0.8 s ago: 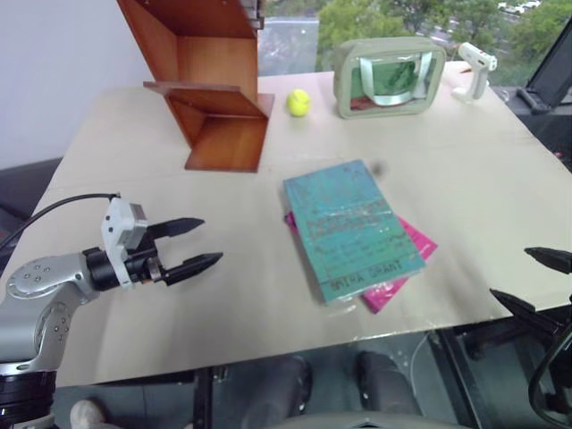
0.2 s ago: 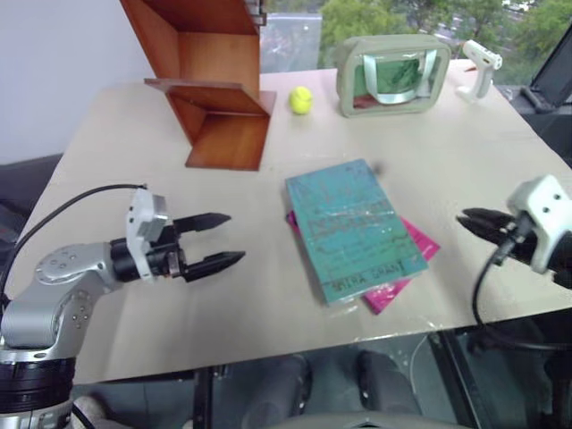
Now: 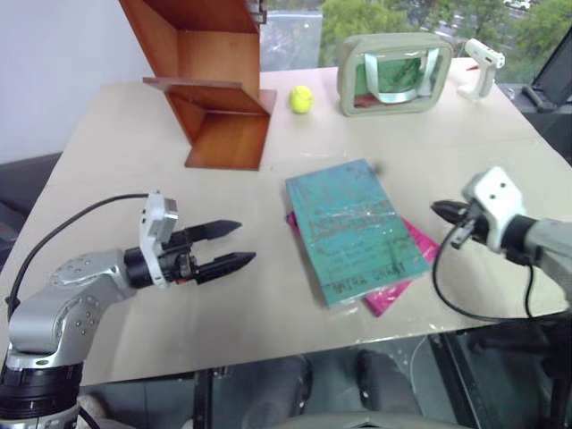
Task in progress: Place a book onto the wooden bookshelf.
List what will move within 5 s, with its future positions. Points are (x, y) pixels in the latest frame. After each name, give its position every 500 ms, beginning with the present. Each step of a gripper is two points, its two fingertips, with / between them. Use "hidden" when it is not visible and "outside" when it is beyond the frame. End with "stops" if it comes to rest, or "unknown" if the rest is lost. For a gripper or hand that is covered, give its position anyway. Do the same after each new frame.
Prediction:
teal book: (350, 225) (335, 231) (330, 232) (330, 232) (323, 231) (330, 158) (303, 56) (205, 72) stops
left gripper: (242, 224)/(256, 254) (250, 244)/(265, 257) (271, 254)/(273, 252) (294, 246)/(300, 239) (301, 242)/(307, 235) (306, 183)/(310, 179) (283, 88)/(287, 82) (220, 73)/(223, 63) (241, 112)/(246, 104) (262, 151)/(269, 145) (290, 175)/(297, 170)
right gripper: (433, 203)/(431, 206) (379, 222)/(376, 225) (415, 219)/(405, 234) (406, 227)/(391, 271) (398, 225)/(379, 281) (398, 208)/(378, 262) (403, 182)/(380, 233) (403, 154)/(373, 206) (409, 142)/(377, 193) (416, 131)/(382, 179) (416, 147)/(383, 191)

